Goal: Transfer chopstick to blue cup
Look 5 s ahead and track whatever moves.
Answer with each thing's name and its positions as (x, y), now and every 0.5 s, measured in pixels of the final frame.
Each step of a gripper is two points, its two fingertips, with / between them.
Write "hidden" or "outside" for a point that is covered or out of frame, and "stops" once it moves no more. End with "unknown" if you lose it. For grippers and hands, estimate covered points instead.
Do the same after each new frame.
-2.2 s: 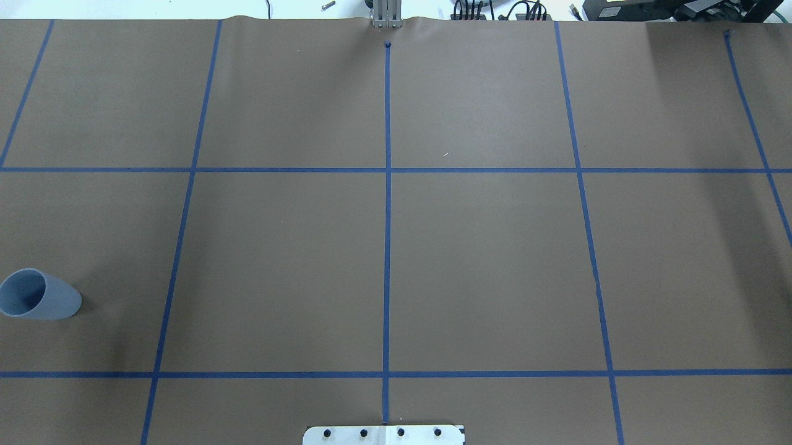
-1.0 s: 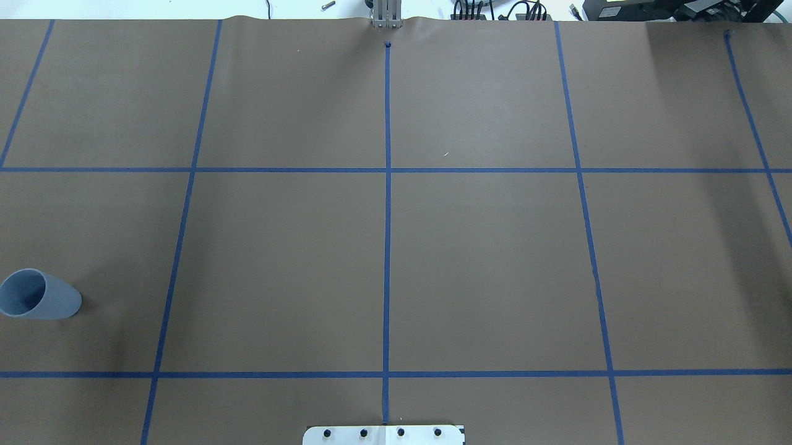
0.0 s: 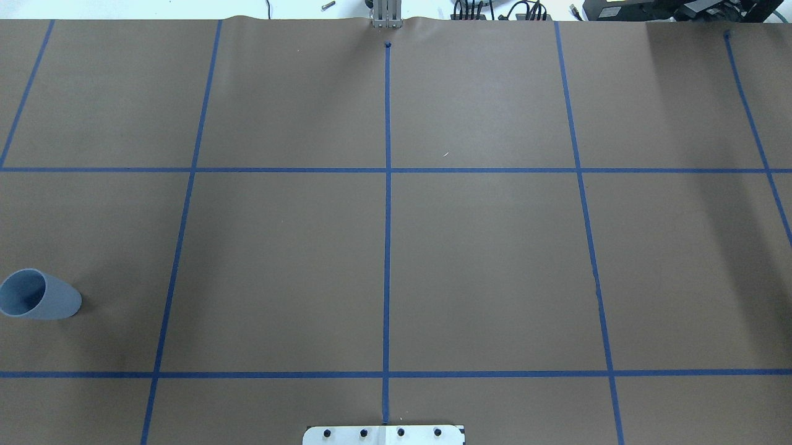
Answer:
blue cup: (40, 294) (40, 294) (40, 294) (40, 294) (40, 294) (40, 294) (58, 269) (174, 199) (296, 161) (348, 173) (384, 184)
robot's left gripper: outside outside outside outside/(1, 280) outside/(32, 291) (10, 295)/(27, 295) (27, 277)/(29, 277) (143, 187)/(145, 186) (274, 168)/(276, 168) (351, 177)/(353, 177) (364, 191)/(366, 190)

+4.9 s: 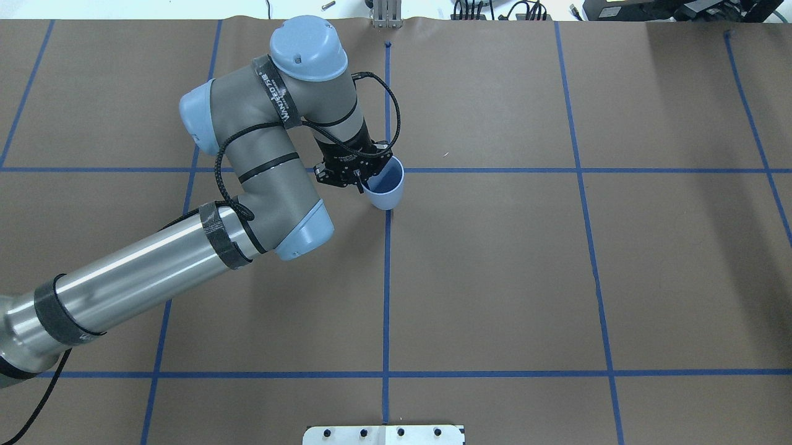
robot's left gripper: (363, 189)/(365, 188) (366, 196)/(368, 196) (362, 199)/(376, 195) (334, 174)/(382, 158) (293, 162)/(346, 144) (259, 172)/(316, 154) (252, 175)/(309, 157) stops

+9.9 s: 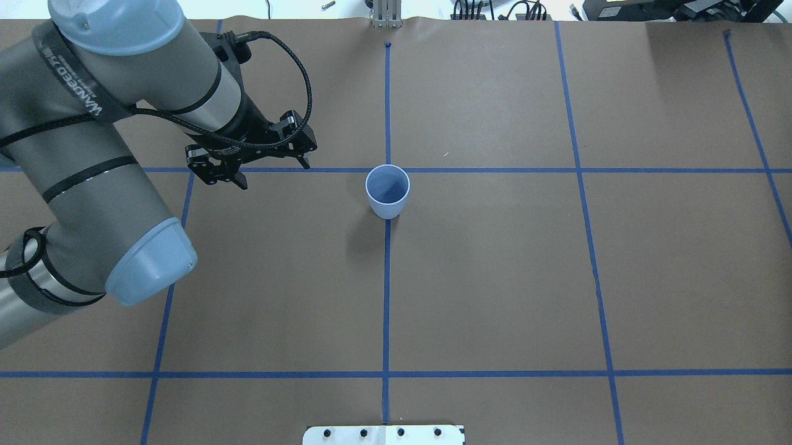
pink chopstick: hidden hidden hidden (770, 98) (639, 80) (517, 90) (449, 109) (418, 110) (396, 128) (393, 155) (392, 159)
robot's left gripper: (248, 183)/(305, 165) (249, 184)/(305, 166) (249, 183)/(305, 165) (231, 159)/(288, 142) (163, 118)/(221, 109) (54, 105)/(113, 105) outside/(53, 103) outside/(48, 104) outside/(43, 102) stops
robot's right gripper: outside outside outside outside outside/(676, 1) (533, 21)/(539, 23) (455, 54)/(461, 55) (418, 50)/(424, 50) (397, 72)/(402, 72) (393, 106)/(398, 105) (389, 117)/(398, 116)

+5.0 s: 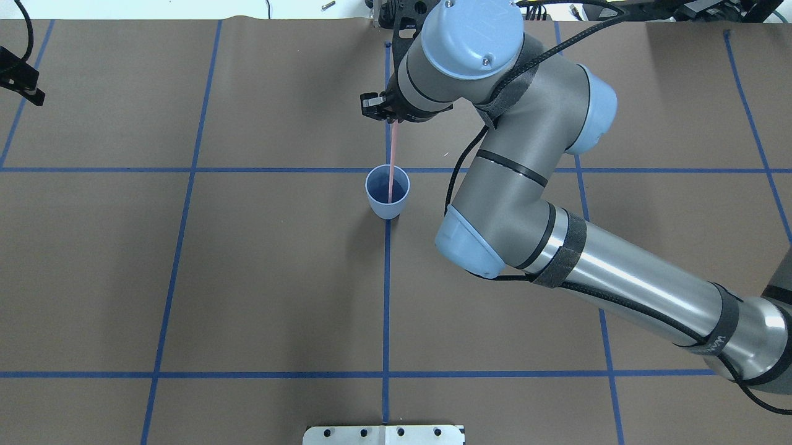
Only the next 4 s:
robot's left gripper: outside/(38, 99) outside/(26, 92) outside outside outside outside outside outside outside
robot's right gripper: (387, 117)/(399, 116) (371, 110)/(425, 105) (482, 73)/(540, 70) (685, 87)/(740, 73) outside outside outside outside outside

